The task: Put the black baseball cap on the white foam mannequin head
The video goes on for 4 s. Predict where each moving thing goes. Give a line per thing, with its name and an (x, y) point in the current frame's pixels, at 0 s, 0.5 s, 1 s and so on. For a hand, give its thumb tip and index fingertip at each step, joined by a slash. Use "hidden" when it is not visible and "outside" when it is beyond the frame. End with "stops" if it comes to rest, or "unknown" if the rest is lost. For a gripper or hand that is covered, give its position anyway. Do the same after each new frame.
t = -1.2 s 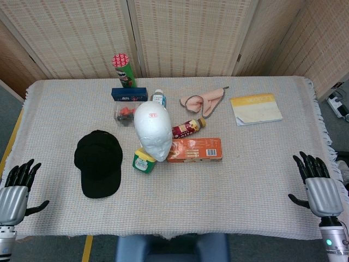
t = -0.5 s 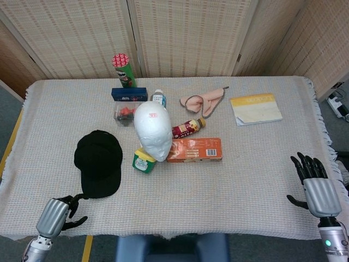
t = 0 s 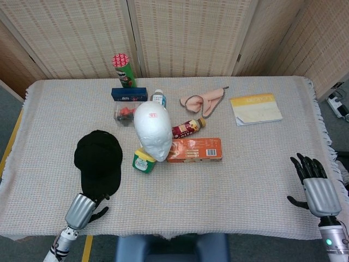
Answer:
black baseball cap: (99, 163) (99, 163) (99, 163) (99, 162) (96, 154) (84, 119) (114, 95) (148, 118) (154, 133)
left robot hand: (107, 208)/(109, 198) (110, 198)/(111, 188) (106, 197)/(109, 187) (98, 194)/(101, 184) (91, 185)/(91, 175) (75, 148)/(70, 139) (99, 125)/(93, 117) (132, 148)/(133, 141) (137, 161)/(143, 147)
right robot hand: (287, 197)/(291, 157) (287, 197)/(290, 158) (286, 198)/(289, 158) (285, 199)/(286, 160) (283, 201)/(284, 161) (283, 202)/(284, 161) (283, 201)/(285, 161) (287, 199)/(290, 158) (289, 199)/(293, 158)

